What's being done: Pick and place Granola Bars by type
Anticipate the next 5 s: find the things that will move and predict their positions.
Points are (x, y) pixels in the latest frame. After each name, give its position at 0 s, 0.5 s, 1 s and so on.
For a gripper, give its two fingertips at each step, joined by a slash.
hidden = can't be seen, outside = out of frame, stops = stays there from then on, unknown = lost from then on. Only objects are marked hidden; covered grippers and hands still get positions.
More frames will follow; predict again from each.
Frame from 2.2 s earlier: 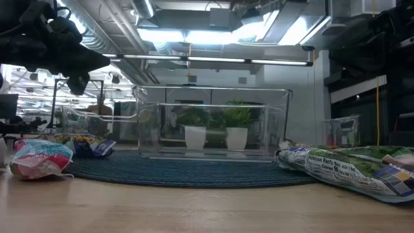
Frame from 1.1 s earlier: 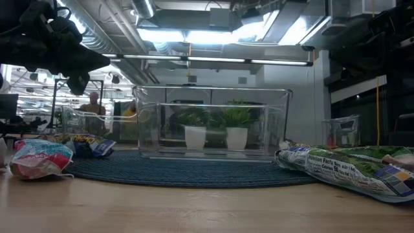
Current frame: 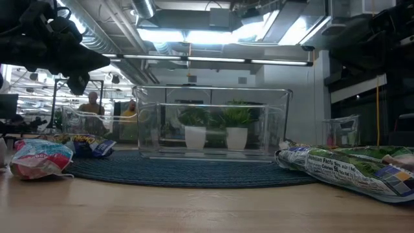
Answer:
dark blue Chewy granola bar: (78, 146) (78, 146) (78, 146) (78, 146) (78, 146) (78, 146) (78, 146) (78, 146) (78, 146) (78, 134) (79, 120)
robot's left gripper: (110, 63)/(110, 63) (111, 64)/(111, 64) (117, 60)/(117, 59) (113, 13)/(113, 13) outside (103, 10)/(103, 10) (97, 45)/(95, 39) (97, 70)/(93, 58) (70, 120)/(58, 113) (62, 147)/(50, 148) (56, 152)/(52, 152)
robot's right gripper: (330, 50)/(328, 51) (325, 35)/(324, 37) (325, 30)/(323, 32) (328, 21)/(327, 23) (319, 0)/(318, 2) outside outside outside/(306, 2) (312, 9)/(311, 11) stops

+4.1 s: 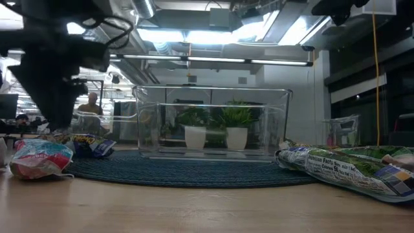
dark blue Chewy granola bar: (78, 146) (78, 132) (79, 118) (94, 86) (117, 42) (137, 6) (127, 14) (120, 49) (113, 85) (110, 113) (110, 124)
robot's left gripper: (66, 128)/(53, 122) (62, 151)/(50, 152) (53, 147)/(50, 147) (88, 74)/(87, 72) (108, 56)/(108, 54) (138, 17)/(139, 15) (122, 24)/(123, 23) (123, 59)/(123, 59) (116, 92)/(117, 92) (111, 117)/(111, 117) (109, 129)/(109, 129)
robot's right gripper: (312, 9)/(311, 11) (312, 9)/(311, 11) (312, 9)/(311, 11) (312, 9)/(311, 11) (312, 9)/(311, 11) (308, 12)/(307, 14) (302, 21)/(302, 23) stops

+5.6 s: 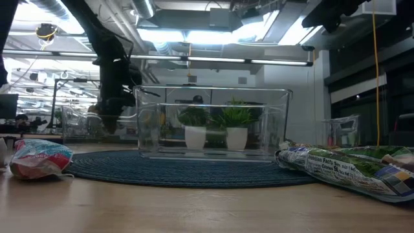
dark blue Chewy granola bar: (112, 129) (113, 130) (114, 135) (114, 138) stops
robot's left gripper: (111, 132)/(112, 132) (114, 132)/(115, 132) (114, 132)/(116, 132) (115, 113)/(117, 113) (124, 79)/(126, 77) (131, 46)/(131, 42) (132, 43)/(132, 39) (141, 38)/(140, 35) stops
robot's right gripper: (302, 22)/(301, 24) (302, 22)/(301, 24) (302, 22)/(301, 24) (302, 22)/(301, 24) (302, 22)/(301, 24) (312, 9)/(310, 11) (338, 6)/(329, 18) (369, 37)/(375, 55) outside outside outside

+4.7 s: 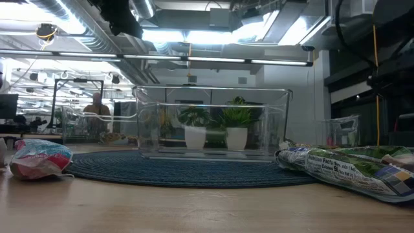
light blue and red granola bar: hidden hidden hidden hidden (373, 66) (345, 42) (323, 30) (314, 46) (307, 69) (302, 95) (298, 117)
robot's right gripper: outside outside outside (413, 134)/outside (361, 70)/(362, 72) (331, 46)/(332, 47) (314, 30)/(314, 32) (307, 50)/(308, 50) (302, 68)/(303, 69) (299, 95)/(299, 96) (292, 117)/(292, 117)

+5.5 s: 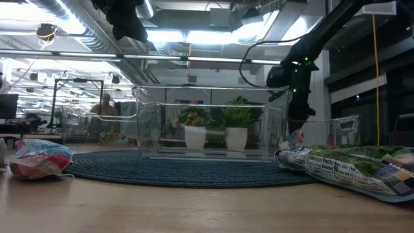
light blue and red granola bar: (3, 155) (3, 155) (3, 155) (3, 155) (3, 155) (3, 155) (3, 155) (3, 155) (4, 146) (7, 130) (10, 114)
robot's left gripper: (147, 41)/(147, 38) (147, 41)/(147, 38) (147, 41)/(147, 38) (118, 45)/(115, 39) (69, 71)/(63, 64) (13, 108)/(3, 102) outside outside outside outside outside
robot's right gripper: (291, 134)/(292, 134) (289, 135)/(292, 135) (286, 108)/(288, 109) (279, 47)/(279, 49) outside outside outside outside outside outside outside/(290, 4)

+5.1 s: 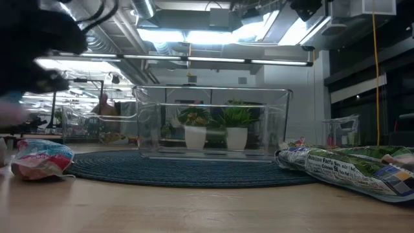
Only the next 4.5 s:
light blue and red granola bar: (10, 111) (128, 29) (158, 7) hidden hidden hidden hidden hidden hidden (243, 13)
robot's left gripper: (3, 117)/outside (133, 35)/(132, 32) outside outside outside outside outside outside outside outside
robot's right gripper: outside/(291, 5) (294, 0)/(290, 5) outside/(259, 2) outside outside outside outside outside outside outside

